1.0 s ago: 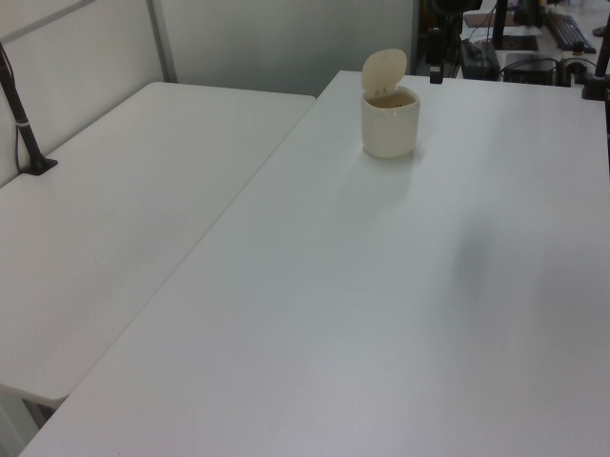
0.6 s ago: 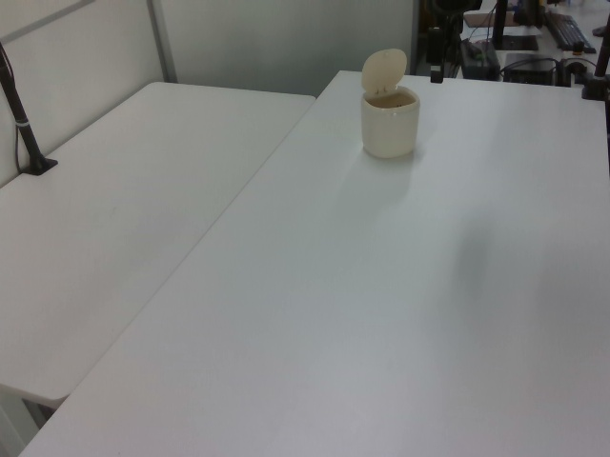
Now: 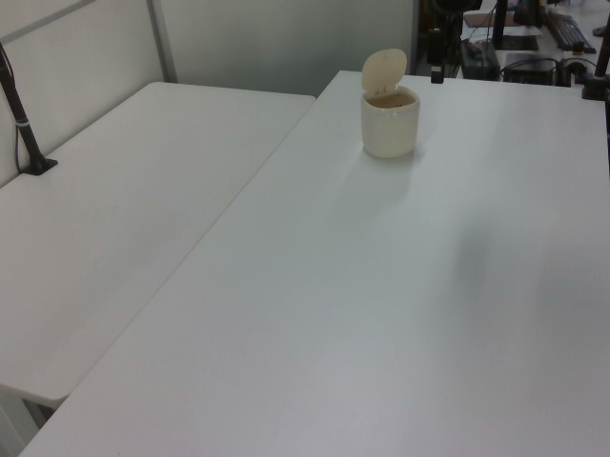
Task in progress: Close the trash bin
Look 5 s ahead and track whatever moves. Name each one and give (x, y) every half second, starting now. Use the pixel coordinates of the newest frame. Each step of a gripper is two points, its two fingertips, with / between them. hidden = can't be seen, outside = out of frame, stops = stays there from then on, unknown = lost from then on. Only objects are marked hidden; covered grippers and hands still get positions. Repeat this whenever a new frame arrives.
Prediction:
cream trash bin lid: (384, 72) (384, 72) (384, 72) (384, 72) (384, 72) (384, 72) (386, 77) (389, 92) (390, 97) stops
gripper: (449, 64)/(438, 82) (445, 77)/(443, 79) (437, 57)/(436, 57) (410, 15)/(410, 15) (386, 25)/(386, 25) (380, 35)/(380, 35) (385, 64)/(385, 64) (392, 91)/(392, 91) (395, 98)/(395, 98) (395, 97)/(395, 98) (395, 85)/(395, 85)

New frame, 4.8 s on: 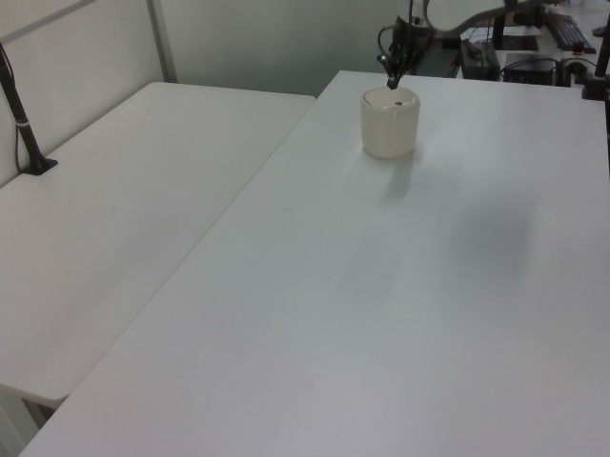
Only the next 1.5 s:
gripper: (392, 87)/(391, 87) (410, 90)/(410, 90) (432, 94)/(431, 96) (438, 77)/(431, 97)

